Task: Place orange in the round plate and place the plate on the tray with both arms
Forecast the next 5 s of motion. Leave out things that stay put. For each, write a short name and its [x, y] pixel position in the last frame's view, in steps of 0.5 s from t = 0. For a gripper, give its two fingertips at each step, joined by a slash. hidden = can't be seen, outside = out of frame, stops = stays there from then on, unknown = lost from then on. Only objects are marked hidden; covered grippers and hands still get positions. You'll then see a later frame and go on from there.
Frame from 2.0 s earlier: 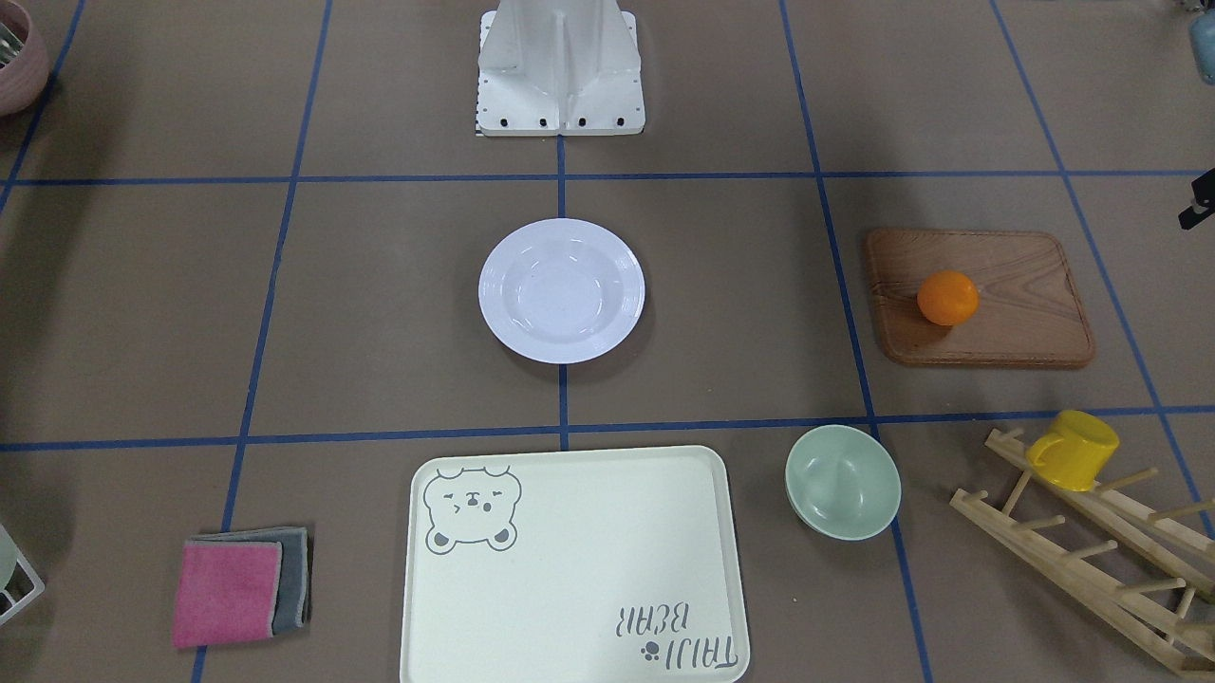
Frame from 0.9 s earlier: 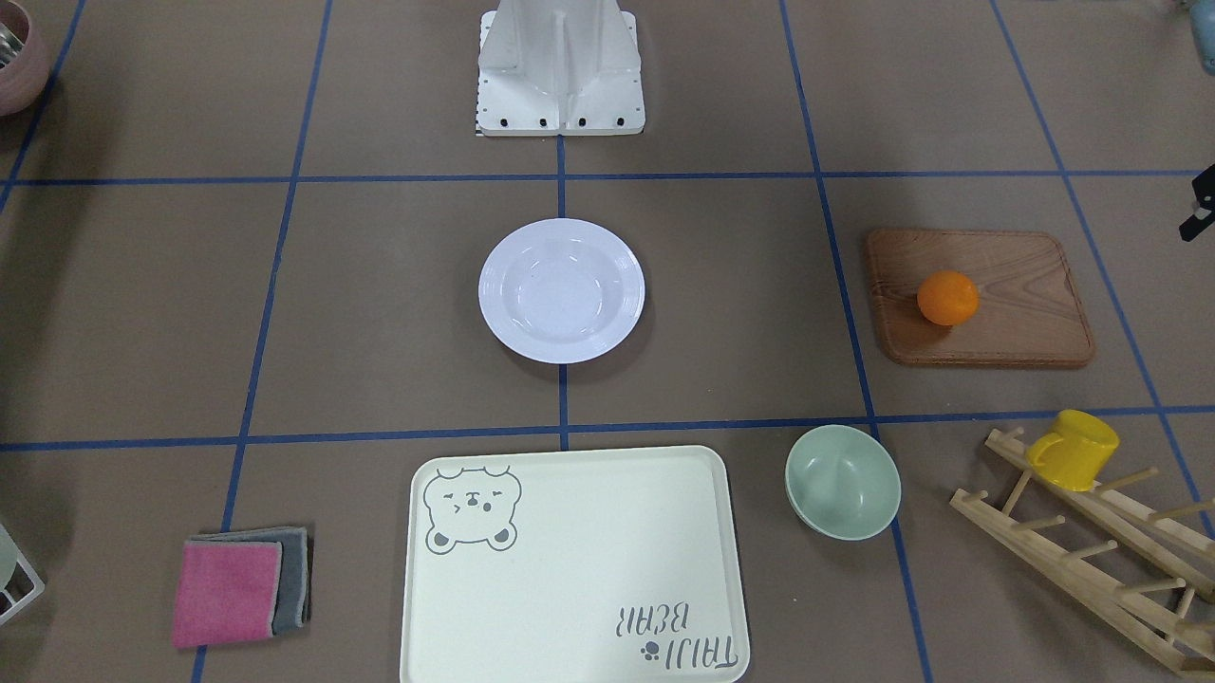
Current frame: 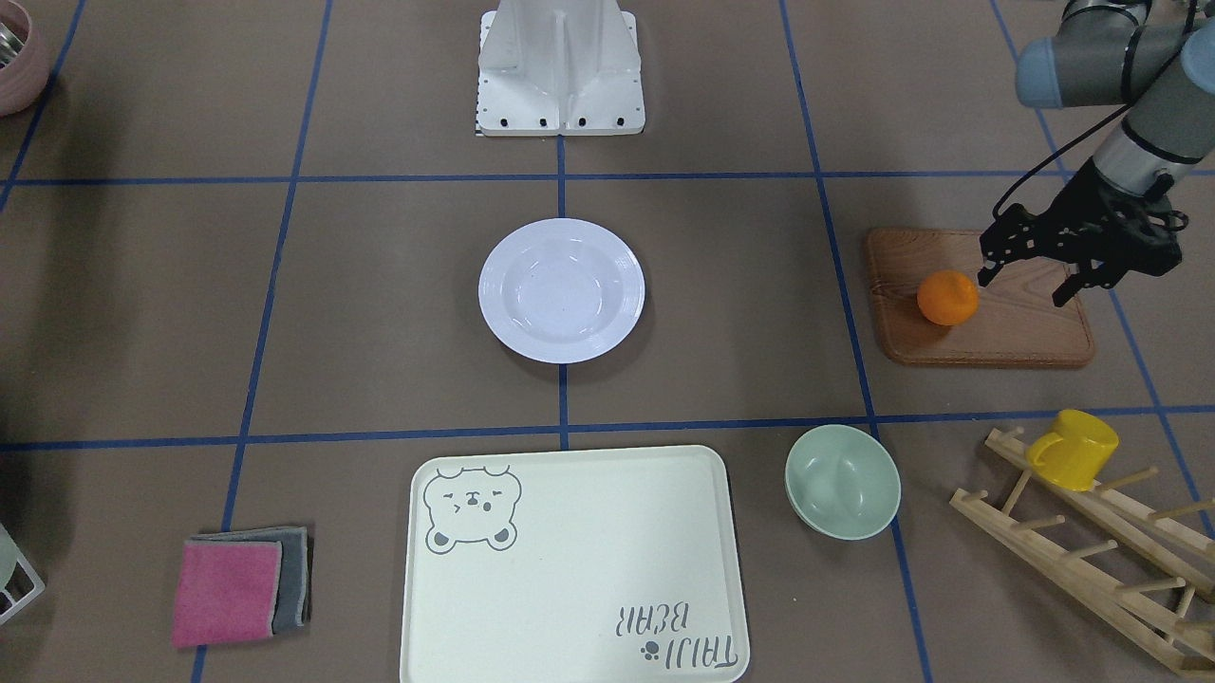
orange: [947, 298] [947, 298] [947, 298] [934, 296] [818, 281] [701, 267] [642, 271] [598, 280] [573, 285] stops
robot's left gripper: [1055, 303]/[985, 284] [1002, 300]/[936, 285] [991, 313]/[928, 296] [972, 314]/[913, 297] [928, 296]/[876, 280] [740, 281]/[683, 273] [592, 277]/[537, 276] [599, 284]/[534, 285] [701, 265]/[627, 257] [1005, 304]/[917, 289] outside/[1194, 276]
robot's right gripper: outside outside outside outside outside outside [128, 277]/[61, 294] [213, 263]/[150, 276] [303, 231]/[256, 236] [406, 197]/[369, 204] [448, 169]/[420, 176]

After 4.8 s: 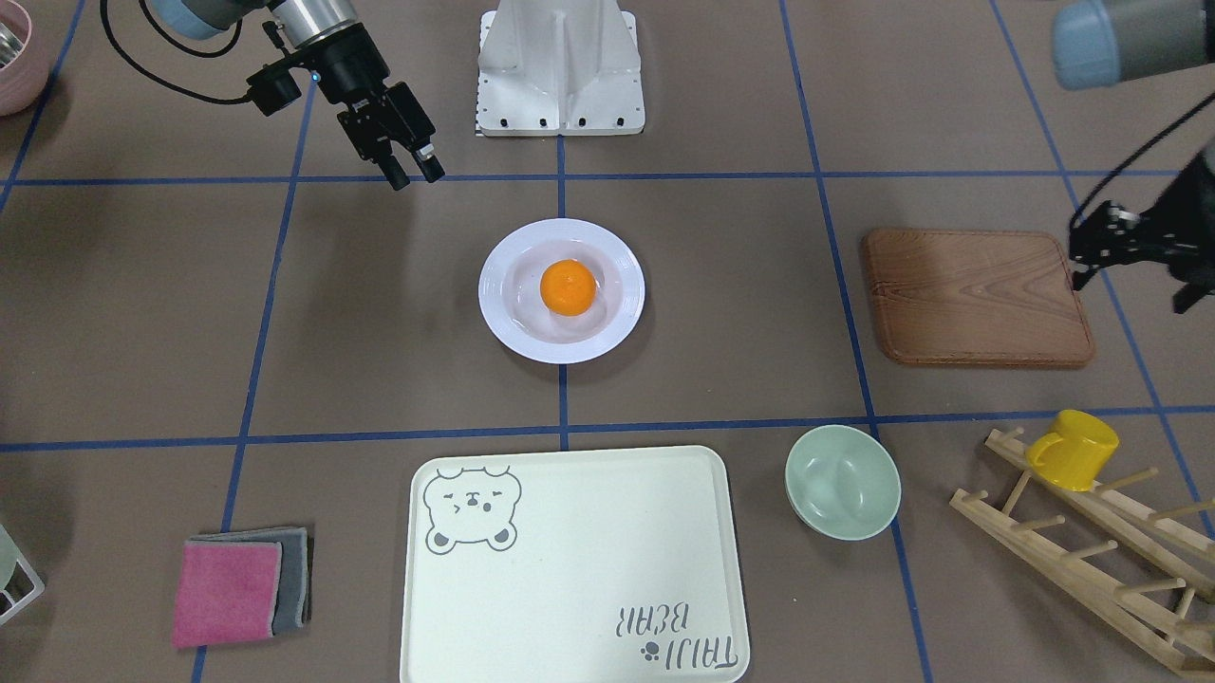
orange: [568, 286] [570, 285] [573, 284] [575, 286] [574, 312] [574, 346] [584, 463] [593, 572] [598, 581] [603, 591] [606, 596]
white round plate: [562, 290] [562, 290] [562, 290] [562, 291] [566, 298] [570, 314] [572, 428] [574, 536] [578, 550] [582, 564] [585, 571]
robot's left gripper: [1172, 307]/[1078, 286] outside outside outside outside outside outside outside outside outside outside
robot's right gripper: [436, 178]/[404, 186] [471, 182]/[447, 186] [502, 218]/[481, 216] [518, 253]/[499, 250] [523, 261]/[519, 260] [518, 264]/[517, 264] [496, 319]/[495, 319] [526, 467]/[526, 466] [551, 491]/[543, 479] [475, 428]/[420, 406] [182, 410]/[92, 402]

